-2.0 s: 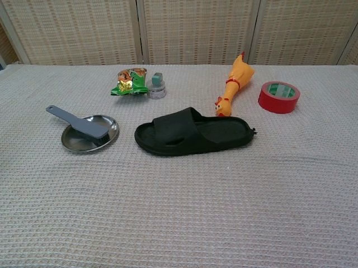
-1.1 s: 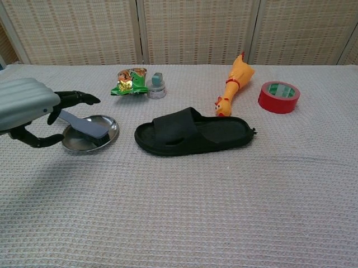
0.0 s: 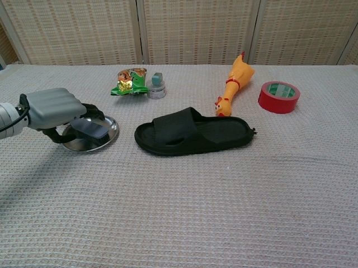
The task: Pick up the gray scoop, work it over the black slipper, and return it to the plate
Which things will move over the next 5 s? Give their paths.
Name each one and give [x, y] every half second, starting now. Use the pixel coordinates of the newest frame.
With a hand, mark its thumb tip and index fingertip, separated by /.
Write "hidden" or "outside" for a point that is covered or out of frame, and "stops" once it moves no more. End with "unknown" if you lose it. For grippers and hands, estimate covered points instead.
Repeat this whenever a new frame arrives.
gray brush: [82, 125] [79, 125] [79, 126] [76, 127] [74, 126] [76, 118] [90, 112] [103, 109] [142, 110] [152, 108] [142, 107]
black slipper: [192, 134] [192, 134] [192, 134] [192, 134] [192, 134] [192, 134] [192, 134] [192, 134] [183, 133] [179, 133] [179, 133]
left robot hand: [76, 137]/[104, 119] [76, 133]/[97, 119] [75, 135]/[95, 122] [74, 135]/[92, 123] [75, 133]/[91, 122] [76, 125]/[90, 112] [89, 119]/[103, 105] [104, 116]/[117, 101] [139, 119]/[154, 102] [148, 117]/[165, 103] [139, 117]/[156, 103]
right robot hand: outside outside outside outside outside outside [326, 125]/[286, 84] [274, 143]/[240, 121] [248, 150]/[220, 135] [243, 154]/[213, 140] [244, 153]/[214, 140]

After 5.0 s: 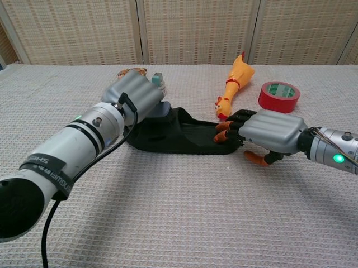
gray brush: [142, 107] [141, 108] [154, 111] [148, 109] [153, 112] [140, 107] [111, 115] [74, 121] [72, 123] [75, 124] [78, 129]
left robot hand: [139, 117]/[156, 103] [139, 118]/[156, 105] [155, 121]/[173, 109] [149, 119]/[168, 108] [154, 123]/[173, 112] [141, 118]/[160, 107] [113, 124]/[133, 112] [78, 130]/[100, 117] [77, 133]/[99, 120] [80, 134]/[103, 117] [82, 139]/[108, 115]
right robot hand: [244, 152]/[214, 140] [245, 151]/[215, 139] [245, 152]/[216, 139] [246, 151]/[217, 138] [247, 151]/[217, 138] [250, 147]/[219, 133] [269, 113]/[232, 82] [297, 89]/[256, 51] [294, 92]/[253, 55] stops

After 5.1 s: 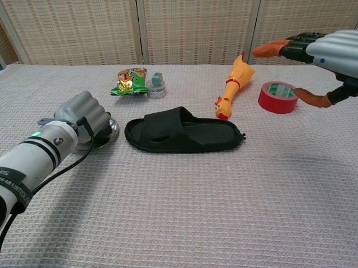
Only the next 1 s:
left robot hand: [83, 140]/[109, 115] [82, 140]/[114, 108] [31, 136]/[54, 84]
right robot hand: [294, 90]/[253, 53] [303, 83]/[262, 42] outside

